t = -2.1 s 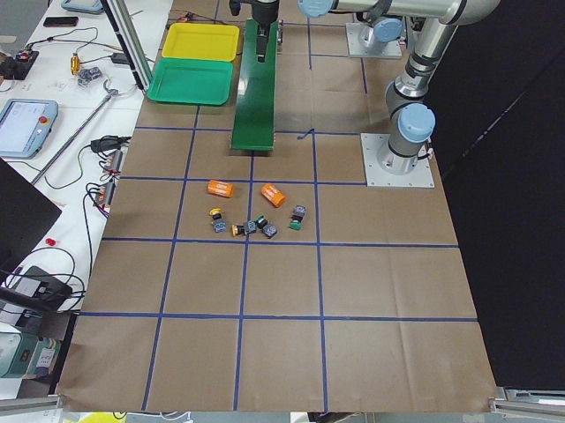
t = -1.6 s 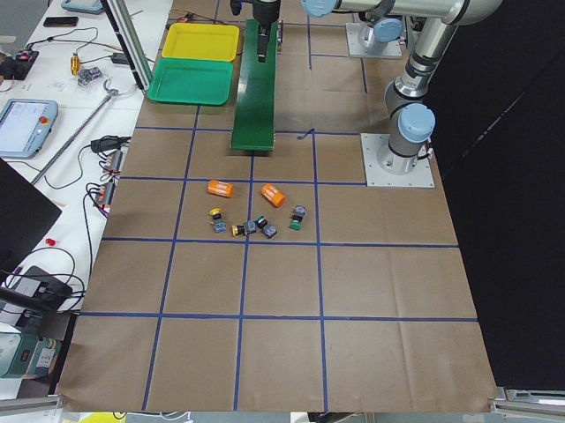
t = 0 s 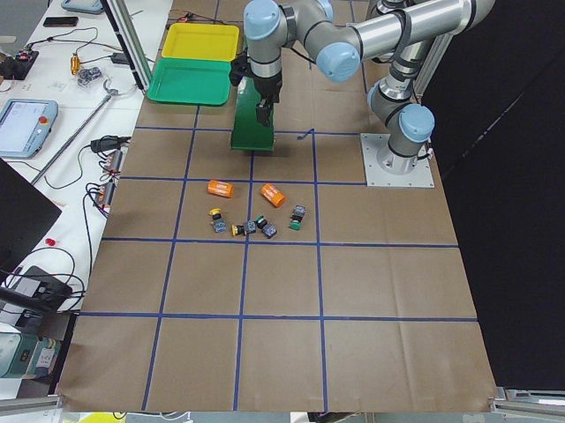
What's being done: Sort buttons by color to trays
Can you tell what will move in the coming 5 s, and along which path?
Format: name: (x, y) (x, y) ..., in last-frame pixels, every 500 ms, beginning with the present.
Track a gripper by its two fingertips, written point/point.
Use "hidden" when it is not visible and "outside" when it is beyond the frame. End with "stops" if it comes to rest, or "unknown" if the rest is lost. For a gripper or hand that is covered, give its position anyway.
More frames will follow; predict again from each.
orange cylinder: (273, 195) (273, 195) (273, 195) (273, 195) (273, 195) (266, 181) (259, 163) (257, 140) (256, 125) (258, 122) (260, 119)
robot's left gripper: (266, 132)/(276, 110) (262, 160)/(276, 140) (263, 186)/(278, 167) (264, 198)/(281, 182) (267, 202)/(282, 188) (267, 199)/(276, 191) (254, 169)/(264, 163) (249, 131)/(261, 129) (253, 131)/(265, 129) (251, 133)/(269, 131) (245, 132)/(268, 127)
robot's right gripper: outside outside outside outside outside outside outside outside outside outside (286, 0)/(265, 1)

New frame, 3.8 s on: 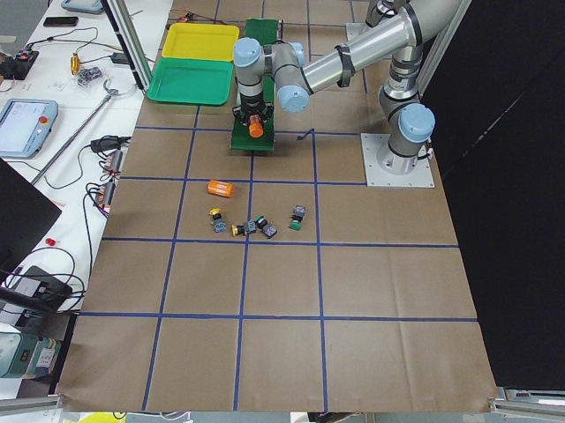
orange cylinder: (255, 126) (257, 123) (259, 120) (260, 113) hidden hidden hidden (263, 79) (263, 72) (264, 65) (264, 58)
yellow push button: (217, 220) (217, 220) (217, 220) (217, 220) (217, 220) (217, 220) (217, 220) (217, 220) (217, 219) (218, 205) (223, 185)
robot's left gripper: (251, 129)/(264, 127) (254, 133)/(266, 131) (247, 132)/(269, 128) (239, 139)/(261, 131) (223, 156)/(244, 144) (219, 179)/(242, 168) (202, 200)/(227, 191) (201, 218)/(227, 213) (210, 226)/(232, 221) (215, 221)/(226, 219) (220, 179)/(232, 177)
robot's right gripper: outside outside (287, 0)/(266, 1) outside/(264, 1) (283, 0)/(262, 1) (283, 1)/(263, 2) (284, 5)/(263, 7) (281, 13)/(260, 14) (280, 15)/(259, 15) stops

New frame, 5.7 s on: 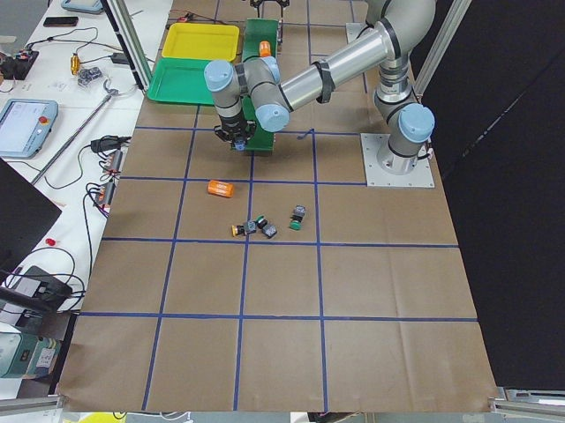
orange cylinder: (265, 50) (265, 44) (265, 38) (266, 30) hidden hidden hidden hidden (275, 13) stops
yellow push button: (237, 139) (245, 128) (249, 118) (252, 107) (253, 98) (253, 90) (254, 82) (255, 74) (256, 67) (254, 60) (251, 56)
green push button: (298, 217) (298, 217) (298, 217) (298, 217) (298, 217) (298, 217) (298, 217) (296, 217) (293, 216) (279, 194) (267, 172)
robot's left gripper: (243, 136)/(253, 134) (245, 129)/(259, 127) (237, 140)/(260, 135) (246, 168)/(270, 164) (273, 194)/(297, 193) (286, 206)/(311, 206) (287, 211)/(310, 212) (289, 214)/(305, 215) (290, 215)/(301, 215) (277, 195)/(288, 196) (257, 155)/(268, 154)
robot's right gripper: (282, 19)/(261, 20) (282, 20)/(261, 20) (282, 20)/(261, 20) (282, 20)/(261, 20) (278, 24)/(257, 23) (273, 35)/(253, 34) (271, 55)/(251, 53) (272, 71)/(252, 69) (269, 69)/(249, 67) (261, 63)/(249, 62) (256, 57)/(248, 56)

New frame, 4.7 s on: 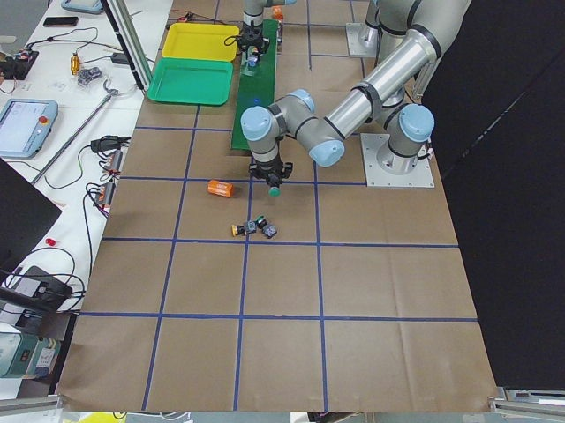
orange cylinder with white print: (220, 188) (220, 188) (220, 188) (220, 188) (220, 188) (220, 188) (220, 188) (220, 188) (220, 186) (222, 182) (226, 171)
yellow push button: (252, 58) (251, 55) (237, 42) (223, 30) (220, 38) (220, 42) stops
green push button: (274, 184) (264, 166) (257, 146) (251, 126) hidden hidden (254, 96) (255, 89) (255, 83) (256, 75) (256, 66)
robot's left gripper: (271, 184)/(282, 183) (254, 143)/(264, 141) (247, 127)/(257, 127) (243, 126)/(260, 125) (237, 136)/(257, 134) (227, 159)/(248, 152) (213, 180)/(232, 170) (213, 190)/(230, 177) (218, 194)/(234, 180) (222, 193)/(232, 184) (223, 172)/(233, 164)
robot's right gripper: (260, 62)/(248, 60) (254, 52)/(246, 51) (245, 35)/(236, 34) (228, 34)/(220, 34) (228, 40)/(214, 38) (239, 31)/(220, 28) (258, 37)/(237, 34) (267, 42)/(246, 39) (272, 58)/(252, 56) (273, 70)/(253, 69) (269, 68)/(249, 67)

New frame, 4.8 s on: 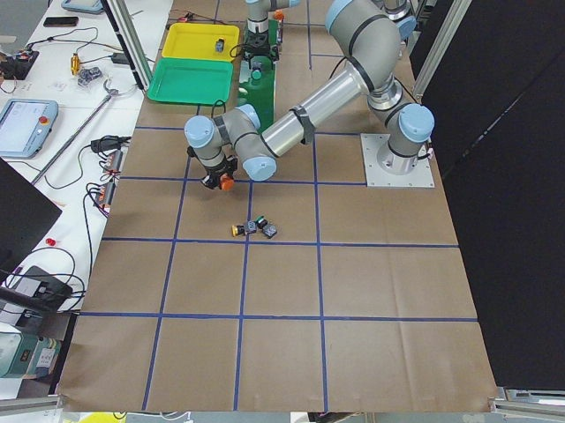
orange cylinder with white print: (222, 180) (234, 153) (245, 125) (258, 120) (260, 108) hidden (260, 92) (259, 85) (257, 77) (257, 71) (258, 64)
green push button: (256, 71) (255, 59) (253, 47) (248, 36) (229, 43) (217, 68) (219, 76) stops
green push button: (266, 227) (266, 227) (266, 227) (266, 227) (266, 227) (266, 227) (266, 227) (266, 227) (266, 227) (265, 229) (261, 216)
robot's left gripper: (221, 184)/(231, 175) (229, 148)/(240, 142) (242, 130)/(254, 127) (255, 125)/(268, 123) (247, 133)/(268, 128) (240, 164)/(262, 155) (236, 193)/(259, 182) (241, 219)/(263, 206) (250, 235)/(268, 221) (258, 235)/(275, 221) (266, 230)/(278, 221)
robot's right gripper: (272, 70)/(252, 69) (267, 63)/(248, 62) (261, 56)/(251, 55) (253, 42)/(245, 41) (235, 48)/(226, 46) (223, 64)/(212, 61) (222, 49)/(201, 44) (249, 26)/(228, 25) (274, 27)/(254, 27) (275, 33)/(255, 31) (274, 34)/(253, 32)

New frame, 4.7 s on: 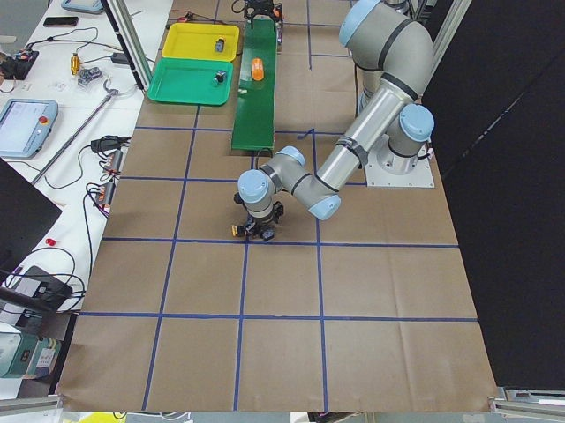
orange cylinder with white print: (257, 69) (258, 61) (259, 53) (261, 46) (261, 39) (262, 32) (263, 27) (263, 22) (264, 18) hidden hidden
green push button: (264, 229) (260, 209) (256, 190) (254, 169) (255, 147) (256, 125) (257, 115) (258, 106) (260, 97) (260, 90) (261, 83)
robot's left gripper: (261, 233)/(276, 221) (267, 229)/(277, 222) (259, 218)/(268, 212) (248, 172)/(258, 168) (251, 139)/(262, 137) (249, 133)/(267, 131) (242, 153)/(265, 146) (245, 189)/(266, 177) (236, 211)/(253, 193) (236, 227)/(248, 205) (245, 240)/(254, 218)
robot's right gripper: (274, 33)/(254, 31) (274, 34)/(253, 32) (273, 34)/(253, 32) (273, 34)/(253, 31) (274, 34)/(253, 32) (274, 34)/(253, 32) (274, 34)/(253, 32) (275, 36)/(255, 34) (276, 39)/(255, 37) (273, 52)/(253, 50) (274, 64)/(254, 61)

